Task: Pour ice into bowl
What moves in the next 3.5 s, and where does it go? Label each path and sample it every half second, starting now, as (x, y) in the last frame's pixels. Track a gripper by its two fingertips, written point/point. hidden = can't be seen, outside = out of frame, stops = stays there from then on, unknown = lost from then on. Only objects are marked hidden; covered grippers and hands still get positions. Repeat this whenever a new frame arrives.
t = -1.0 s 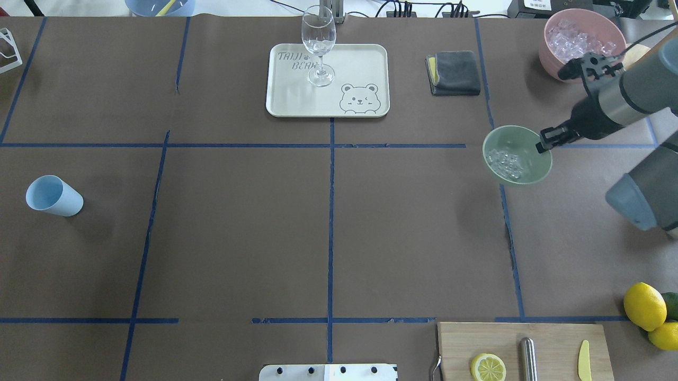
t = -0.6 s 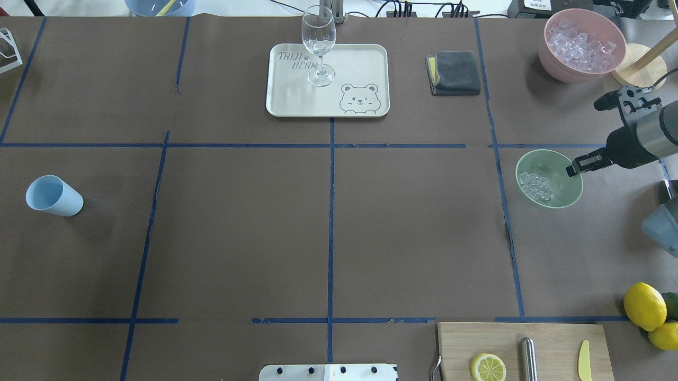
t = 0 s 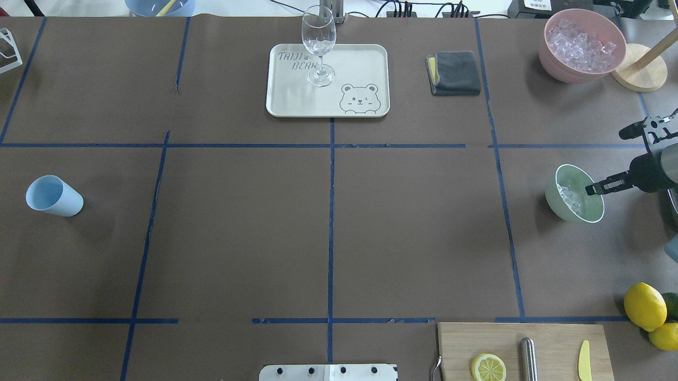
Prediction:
robot's right gripper: (586, 192)/(588, 191) (580, 182)/(602, 175) (615, 159)/(647, 153) outside outside outside outside outside

